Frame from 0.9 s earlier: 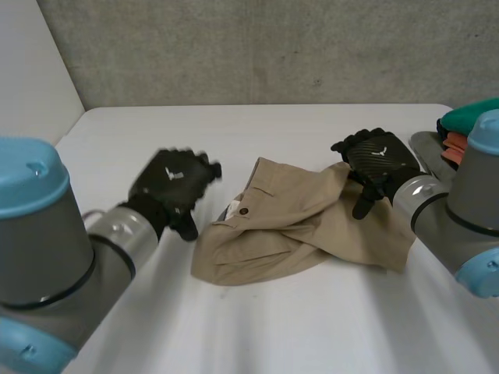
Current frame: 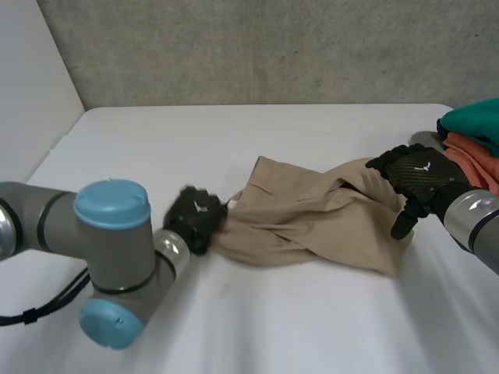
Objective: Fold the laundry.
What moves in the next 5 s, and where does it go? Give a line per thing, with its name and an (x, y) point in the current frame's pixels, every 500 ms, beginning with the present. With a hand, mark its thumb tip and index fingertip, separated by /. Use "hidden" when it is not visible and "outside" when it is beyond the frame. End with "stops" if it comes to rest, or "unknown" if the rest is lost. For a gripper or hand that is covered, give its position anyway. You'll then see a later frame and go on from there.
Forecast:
khaki shorts: (313, 216) (229, 167) (228, 204) (246, 241) (246, 231) (214, 82) (246, 191) (248, 210) (246, 199) (246, 190) (237, 136)
left black-gloved robot hand: (212, 238)/(225, 215) (273, 231)/(298, 184) (265, 215)/(298, 141) (169, 271)/(200, 202) (135, 265)/(142, 236) outside (171, 100)/(175, 23) (182, 240)/(191, 203) (167, 291)/(182, 245) (170, 235)/(179, 211) (148, 152)/(154, 133)
right black-gloved robot hand: (397, 235)/(367, 165) (404, 227)/(377, 157) (396, 233)/(367, 162) (355, 287)/(324, 224) (326, 280)/(303, 245) (395, 37)/(380, 19) (334, 116)/(337, 44) (361, 238)/(331, 205) (354, 247)/(319, 206) (349, 200)/(327, 173) (350, 133)/(334, 108)

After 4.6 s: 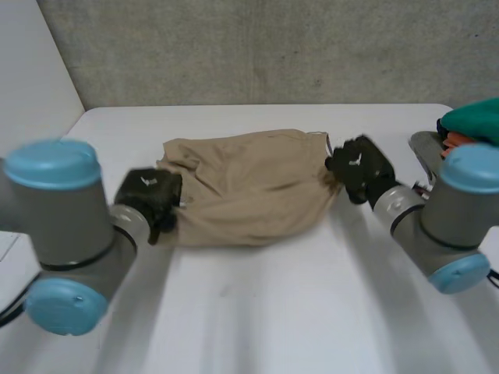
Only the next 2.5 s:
khaki shorts: (246, 189) (235, 122) (224, 56) (254, 195) stops
left black-gloved robot hand: (171, 224)/(179, 204) (143, 134)/(148, 115) (115, 45)/(118, 26) (154, 233)/(166, 208) (147, 265)/(165, 216) (158, 267)/(168, 234)
right black-gloved robot hand: (348, 190)/(328, 166) (350, 119)/(336, 94) (353, 48)/(343, 22) (344, 244)/(320, 211) (354, 241)/(324, 195) (333, 255)/(302, 217)

